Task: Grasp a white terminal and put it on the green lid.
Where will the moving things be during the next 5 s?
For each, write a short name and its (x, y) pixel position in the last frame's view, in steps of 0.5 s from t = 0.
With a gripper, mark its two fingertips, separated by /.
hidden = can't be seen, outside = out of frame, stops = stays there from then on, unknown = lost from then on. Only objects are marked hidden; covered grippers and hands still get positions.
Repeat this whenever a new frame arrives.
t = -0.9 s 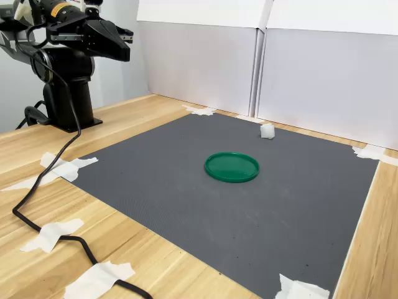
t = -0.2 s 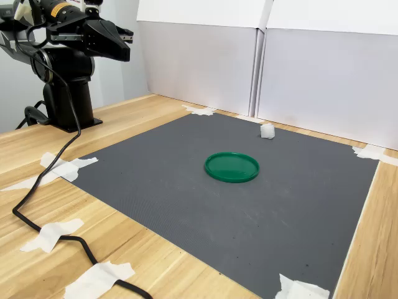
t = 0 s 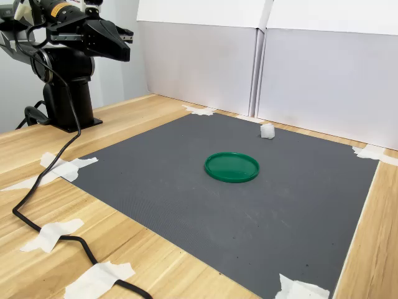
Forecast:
black robot gripper: (127, 55)/(129, 54) (127, 55)/(129, 54) (127, 55)/(129, 54) (133, 52)/(136, 50) (139, 48)/(142, 47) (153, 52)/(158, 50) (179, 69)/(188, 63) (193, 85)/(203, 73) (213, 100)/(223, 88) (235, 114)/(243, 104) (257, 129)/(263, 120)

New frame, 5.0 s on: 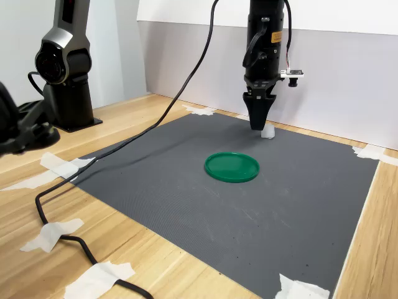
white terminal: (267, 131) (267, 131) (267, 131) hidden hidden hidden hidden hidden hidden (214, 157) (214, 157)
black robot gripper: (257, 129)/(263, 120) (259, 133)/(267, 123) (262, 137)/(272, 126) (266, 139)/(273, 130) (266, 136)/(270, 131) (256, 130)/(261, 124) (234, 136)/(239, 131) (222, 148)/(228, 142) (217, 106)/(224, 101) (213, 63)/(220, 59) (152, 19)/(155, 17)

